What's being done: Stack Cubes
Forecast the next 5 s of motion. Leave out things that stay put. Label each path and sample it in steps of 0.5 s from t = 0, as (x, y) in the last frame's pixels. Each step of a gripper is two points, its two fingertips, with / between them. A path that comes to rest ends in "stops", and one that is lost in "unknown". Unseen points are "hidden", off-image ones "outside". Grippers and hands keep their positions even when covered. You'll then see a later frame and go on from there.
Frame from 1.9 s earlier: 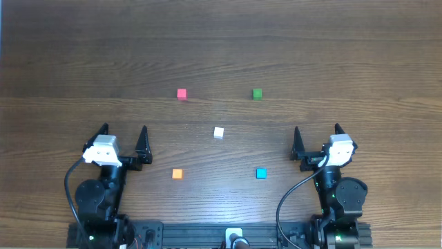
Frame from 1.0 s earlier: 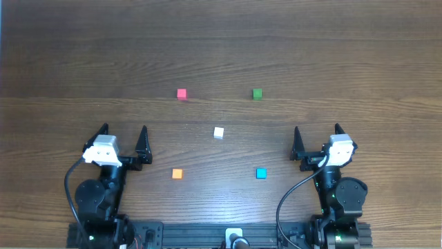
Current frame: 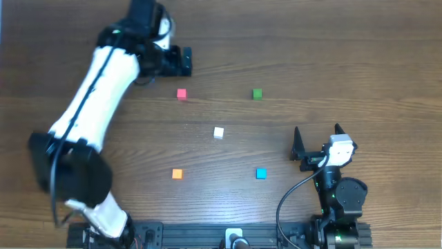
pink cube: (182, 94) (182, 94) (182, 94) (182, 94) (182, 95) (188, 96) (198, 98) hidden hidden hidden hidden
robot's left gripper: (157, 67)/(190, 66) (174, 93)/(202, 92) (170, 97)/(194, 97) (175, 96)/(190, 96) (178, 96)/(187, 96) (183, 100)/(190, 99) (213, 106)/(221, 106) (226, 121)/(233, 122) (218, 128)/(226, 128) (216, 131)/(224, 131) (216, 131)/(223, 131)

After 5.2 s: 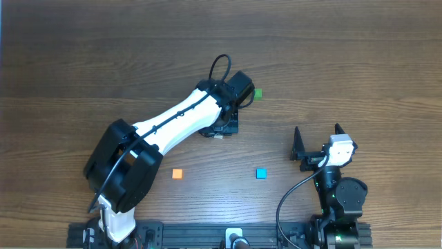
robot's left gripper: (216, 131)/(223, 131) (216, 130)/(223, 130) (216, 130)/(223, 130) (205, 132)/(233, 132) (193, 123)/(228, 121) (169, 162)/(201, 160) (166, 174)/(194, 172) (172, 175)/(191, 174) (178, 175)/(185, 174) (185, 160)/(192, 160) (210, 122)/(218, 121)

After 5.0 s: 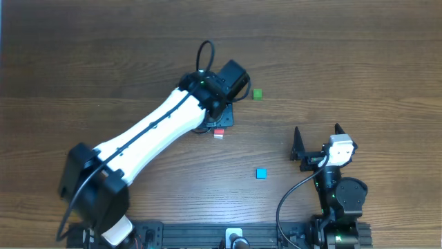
robot's left gripper: (210, 122)/(218, 121) (215, 126)/(222, 126) (216, 128)/(224, 127) (216, 128)/(224, 127) (217, 128)/(224, 127) (217, 128)/(224, 127) (213, 129)/(227, 128) (206, 123)/(238, 121) (142, 46)/(179, 35) (38, 52)/(83, 44) (90, 117)/(125, 116)

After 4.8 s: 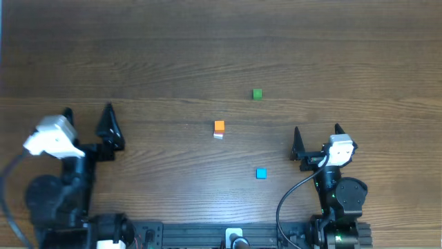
robot's left gripper: (68, 105)/(107, 101) (103, 121)/(136, 123) stops
robot's right gripper: (298, 128)/(334, 126) (298, 128)/(334, 126) (296, 126)/(333, 120) (307, 100)/(356, 86) (243, 57)/(279, 46) (238, 90)/(268, 88) (242, 95)/(271, 95) (251, 93)/(267, 93) (253, 94)/(263, 93) (254, 93)/(260, 93) (253, 97)/(257, 97)

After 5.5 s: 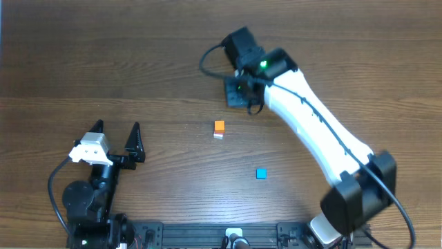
robot's right gripper: (238, 96)/(243, 96) (218, 118)/(223, 117) (214, 122)/(219, 121) (216, 121)/(220, 121) (217, 122)/(222, 121) (212, 122)/(227, 121) (203, 123)/(236, 120) (223, 141)/(261, 135) (241, 175)/(273, 172) (244, 175)/(276, 173) (250, 174)/(270, 172)

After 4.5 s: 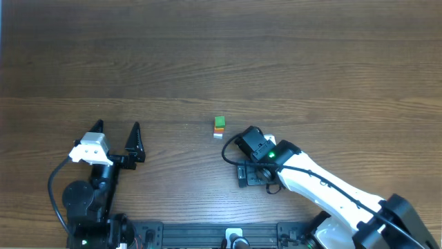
robot's right gripper: (244, 175)/(276, 173) (250, 174)/(270, 172) (253, 173)/(267, 173) (256, 173)/(263, 173) (259, 172)/(263, 172) (241, 125)/(246, 125) (223, 117)/(228, 117) (218, 119)/(223, 118) stops

